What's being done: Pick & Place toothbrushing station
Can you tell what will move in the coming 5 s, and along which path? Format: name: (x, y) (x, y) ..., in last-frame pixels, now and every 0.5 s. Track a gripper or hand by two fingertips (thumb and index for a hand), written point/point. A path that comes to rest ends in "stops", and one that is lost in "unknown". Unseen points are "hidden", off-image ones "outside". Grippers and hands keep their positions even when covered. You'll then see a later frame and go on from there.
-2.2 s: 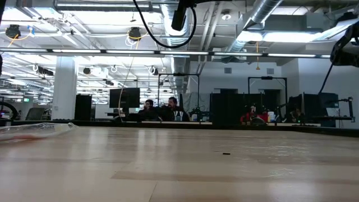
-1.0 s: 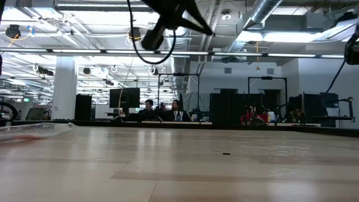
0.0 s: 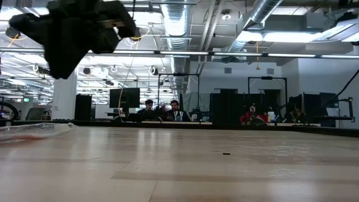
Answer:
clear plastic bag with orange toothbrush: (31, 132) (31, 132) (31, 132) (31, 132) (34, 132) (41, 133) (70, 119) (171, 48) hidden hidden hidden
robot's left gripper: (59, 79)/(64, 79) (13, 99)/(43, 102) (1, 116)/(34, 120) outside/(33, 135) (21, 142)/(47, 144) (30, 150)/(34, 150) (85, 121)/(86, 121) (173, 51)/(173, 51) outside outside outside

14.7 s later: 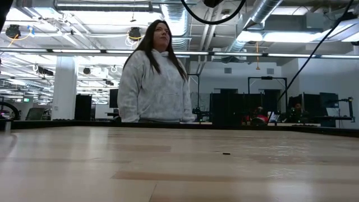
hand on the right: outside outside outside outside outside (190, 121)/(194, 123) (183, 84)/(183, 87) (181, 64)/(178, 68) (184, 70)/(181, 74) (182, 67)/(180, 70) (177, 52)/(174, 54)

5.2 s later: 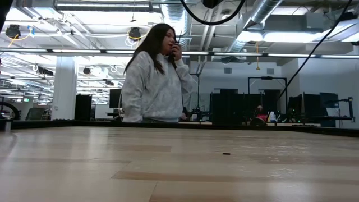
hand on the right: (175, 45)/(172, 47) (180, 47)/(178, 49) (203, 76)/(205, 79) outside outside outside (280, 93)/(284, 95) (302, 84)/(306, 86) (316, 78)/(320, 81) (330, 72)/(334, 75) (323, 63)/(327, 65)

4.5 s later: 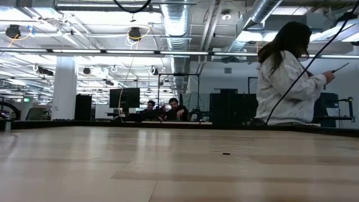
hand on the right: (330, 72)/(334, 75) (323, 63)/(327, 65) (316, 54)/(320, 54) (307, 49)/(309, 48) (306, 49)/(309, 48) (307, 50)/(310, 49) (316, 59)/(319, 58) outside outside outside outside
hand on the left: outside outside (335, 86)/(337, 89) (329, 119)/(331, 123) outside outside outside outside outside outside outside
robot's left gripper: outside outside (173, 20)/(173, 20) (162, 17)/(162, 16) (162, 21)/(162, 21) (161, 24)/(161, 24) (161, 24)/(161, 23) (161, 23)/(161, 23) (158, 15)/(158, 15) (131, 3)/(131, 2) (102, 7)/(102, 7)
robot's right gripper: outside outside (225, 7)/(225, 7) (214, 15)/(214, 15) (238, 23)/(238, 23) (259, 36)/(259, 36) (277, 44)/(277, 44) (280, 64)/(280, 64) stops

